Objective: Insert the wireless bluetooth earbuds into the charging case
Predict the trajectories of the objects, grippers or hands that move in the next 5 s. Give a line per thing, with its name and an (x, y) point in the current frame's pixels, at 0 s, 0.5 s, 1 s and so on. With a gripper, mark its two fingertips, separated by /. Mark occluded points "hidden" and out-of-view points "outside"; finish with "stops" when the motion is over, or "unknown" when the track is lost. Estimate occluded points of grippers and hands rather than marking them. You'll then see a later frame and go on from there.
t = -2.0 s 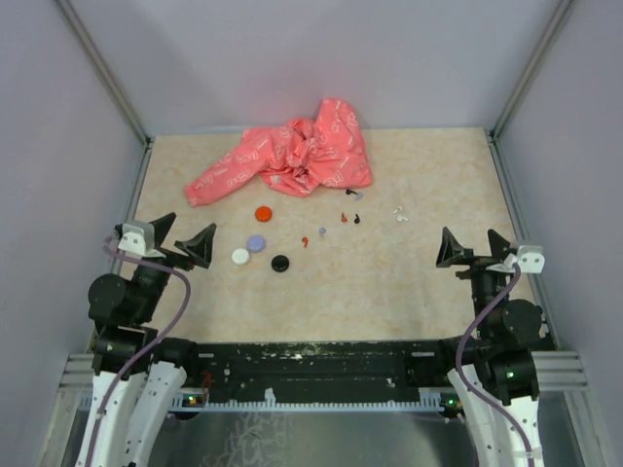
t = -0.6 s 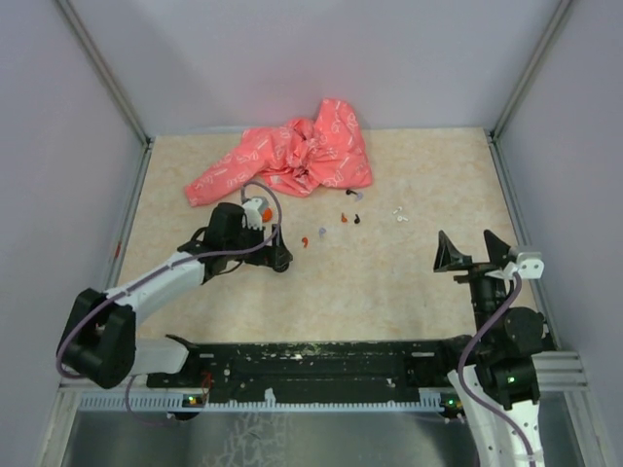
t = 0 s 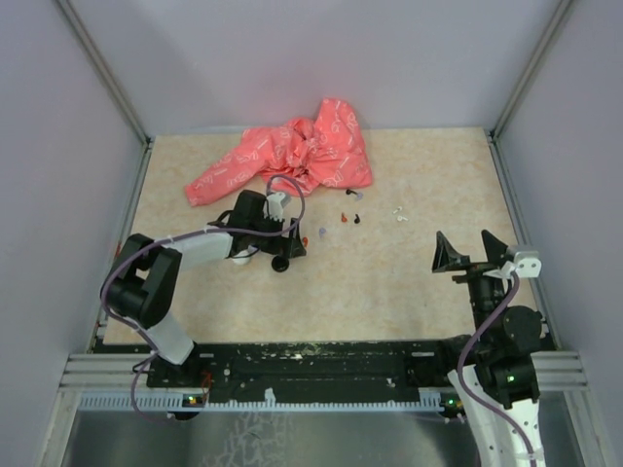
black charging case: (280, 264) (281, 275) (281, 286) (286, 291) hidden hidden hidden (298, 266) (300, 256) (305, 252) (307, 253)
robot's left gripper: (283, 246)/(305, 252) (284, 264)/(305, 271) (279, 277)/(301, 284) (281, 287)/(303, 295) (280, 286)/(304, 296) (281, 288)/(297, 296) (283, 290)/(297, 298) (289, 271)/(303, 280) (293, 247)/(307, 258) (301, 243)/(313, 257) (304, 246)/(315, 260)
robot's right gripper: (440, 230)/(483, 229) (440, 230)/(483, 229) (440, 230)/(483, 229) (440, 230)/(483, 229) (440, 230)/(483, 229) (440, 231)/(482, 228) (438, 231)/(480, 228) (397, 234)/(431, 223) (367, 237)/(391, 233) (324, 250)/(340, 242) (304, 248)/(316, 242)

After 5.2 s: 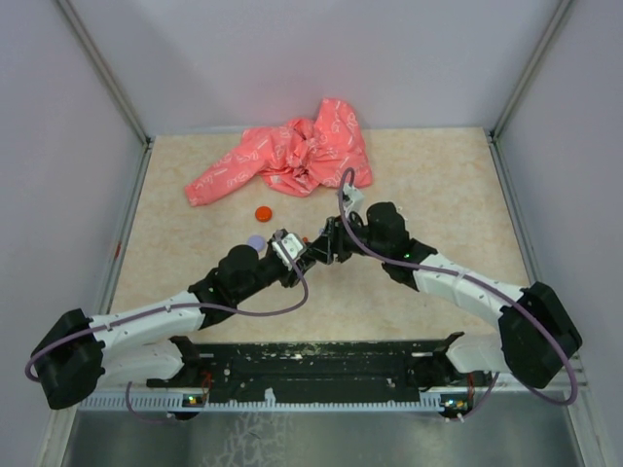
black charging case: (308, 253) (309, 252) (316, 245) (323, 246) (320, 254) (315, 261) (310, 267) (307, 270) stops
robot's left gripper: (304, 246)/(316, 261) (303, 245)/(316, 262) (291, 241)/(314, 267) (287, 244)/(311, 266) (289, 237)/(305, 261) (298, 249)/(306, 276) (306, 263)/(308, 280) (307, 273)/(307, 273) (304, 272)/(304, 275) stops
robot's right gripper: (303, 251)/(313, 246) (306, 252)/(311, 250) (315, 245)/(319, 242) (324, 248)/(328, 244) (320, 259)/(322, 253) (318, 263)/(318, 257) (310, 269)/(310, 262) (308, 273)/(308, 267) stops

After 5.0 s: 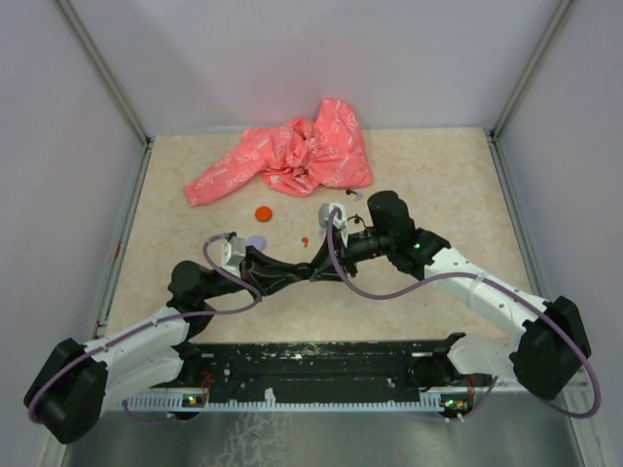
black charging case: (304, 270) (304, 272) (304, 273) (304, 275) (305, 276) (305, 278) (301, 271) (291, 254) (285, 250) (279, 246) (280, 247)
robot's left gripper: (301, 270)/(302, 274) (301, 270)/(302, 276) (303, 270)/(304, 286) (305, 276)/(306, 283) (306, 278)/(306, 282) (305, 278)/(305, 282) (303, 278)/(303, 283) (289, 259)/(291, 263) (283, 252)/(286, 255) stops
robot's right gripper: (309, 277)/(308, 267) (309, 276)/(309, 270) (311, 277)/(310, 271) (311, 281)/(311, 275) (310, 281)/(310, 273) (308, 276)/(308, 266) (306, 267)/(307, 255) (333, 226)/(342, 219) (350, 224)/(360, 221) (352, 212)/(358, 210) (358, 219)/(362, 218)

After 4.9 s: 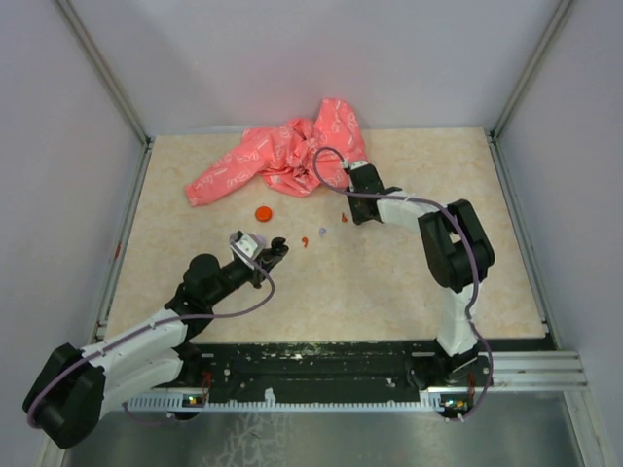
black earbud: (357, 221) hidden hidden hidden (357, 234) (356, 237) (355, 240) (353, 241) (347, 237) hidden hidden
robot's right gripper: (357, 217)/(361, 216) (357, 232)/(364, 231) (353, 239)/(362, 237) (342, 234)/(350, 231) (346, 229)/(352, 224) (348, 237)/(353, 232) (349, 240)/(354, 236) (350, 240)/(352, 238) (338, 230)/(341, 228) (314, 214)/(317, 211) (300, 218)/(303, 213)

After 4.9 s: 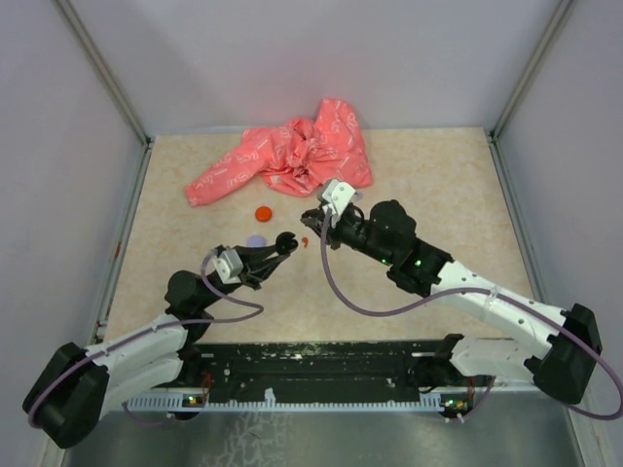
black charging case: (286, 243) (287, 234) (288, 232) (289, 231) stops
robot's left gripper: (286, 247)/(289, 251) (288, 237)/(291, 241) (289, 235)/(291, 240) stops
robot's right gripper: (302, 217)/(304, 213) (288, 229)/(291, 224) (285, 231)/(287, 226) (285, 230)/(287, 225) (286, 230)/(288, 225) (286, 232)/(288, 227) (286, 237)/(288, 229) (284, 241)/(290, 225) (289, 229)/(300, 210) (290, 243)/(303, 228) (288, 248)/(299, 233)

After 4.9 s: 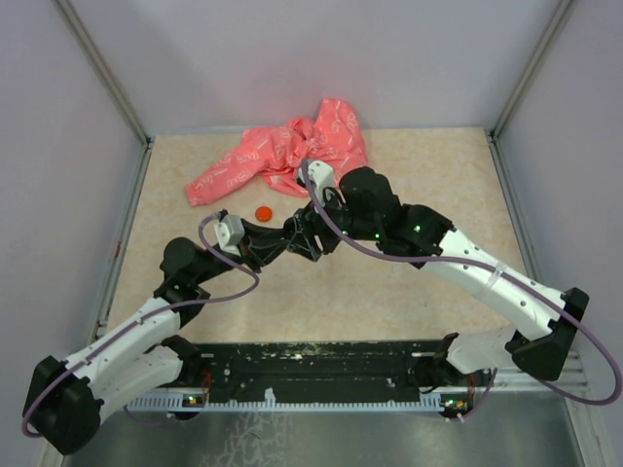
black charging case: (293, 229) (294, 230) (294, 231) (288, 223) (281, 216) (279, 215) (278, 215) (278, 215) (280, 216) stops
black earbud: hidden hidden hidden hidden hidden hidden (350, 192) hidden hidden (363, 244) (365, 254)
robot's left gripper: (293, 232)/(295, 237) (294, 233)/(295, 237) (295, 236)/(297, 240) (287, 226)/(289, 230) (278, 220)/(281, 223) (278, 221)/(281, 224) (278, 221)/(280, 224) (278, 221)/(281, 225) (279, 222)/(282, 225) stops
robot's right gripper: (288, 246)/(300, 231) (286, 251)/(297, 237) (280, 246)/(290, 233) (312, 207)/(326, 196) (343, 194)/(355, 188) (342, 195)/(352, 190) (343, 188)/(351, 183) (345, 194)/(352, 191) (347, 195)/(351, 193) (356, 232)/(360, 230) (358, 253)/(368, 249)

